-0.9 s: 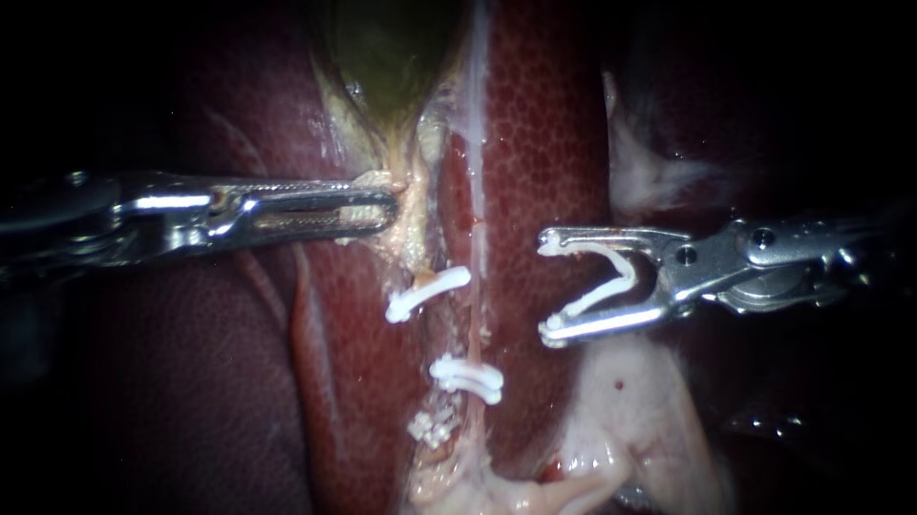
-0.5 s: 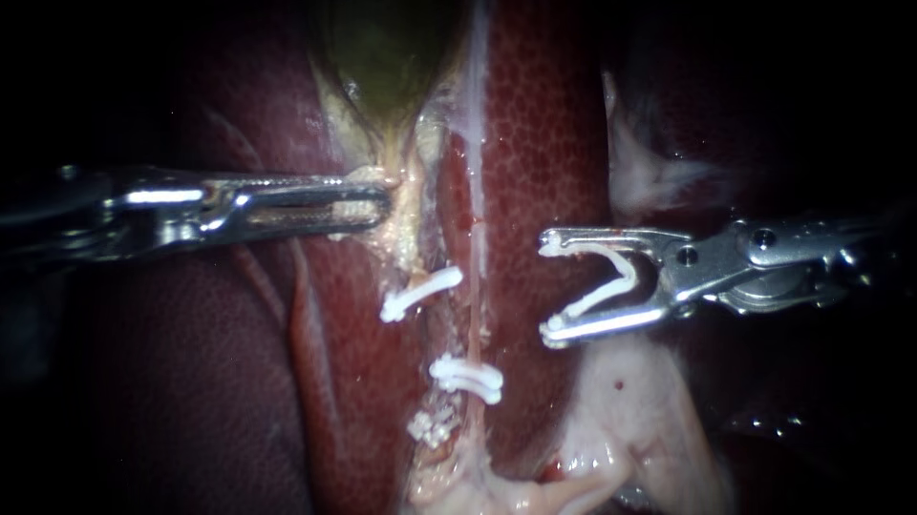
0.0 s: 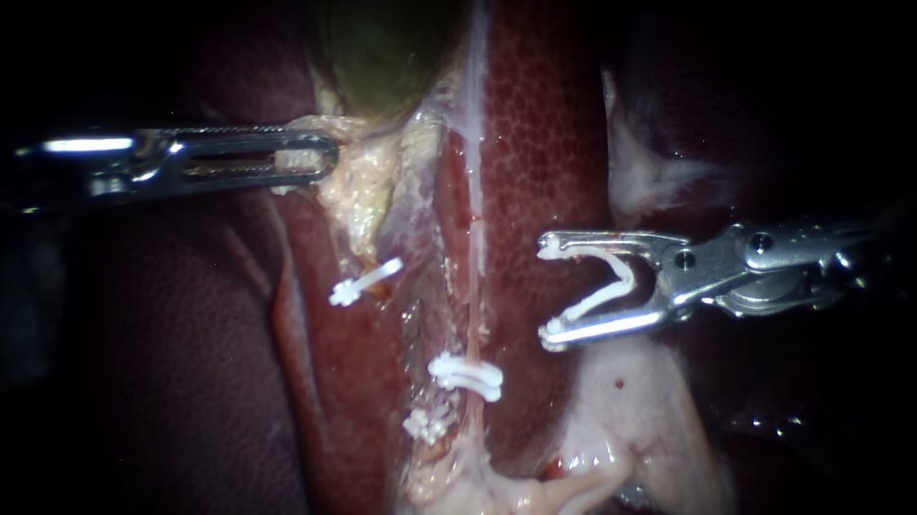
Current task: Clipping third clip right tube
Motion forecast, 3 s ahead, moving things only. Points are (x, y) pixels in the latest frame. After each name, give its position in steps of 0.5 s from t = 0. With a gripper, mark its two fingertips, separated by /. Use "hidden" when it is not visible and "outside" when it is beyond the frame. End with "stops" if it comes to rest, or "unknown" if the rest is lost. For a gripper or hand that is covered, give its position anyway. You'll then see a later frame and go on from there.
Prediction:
white surgical clip: (590, 286) (583, 289) (533, 309) (500, 320) (482, 322) (470, 322) (458, 322)
right gripper: (542, 240)/(543, 342) (536, 245)/(534, 343) (493, 278)/(486, 354) (464, 295)/(453, 354) (447, 300)/(435, 347) (434, 307)/(428, 340) (420, 313)/(420, 332)

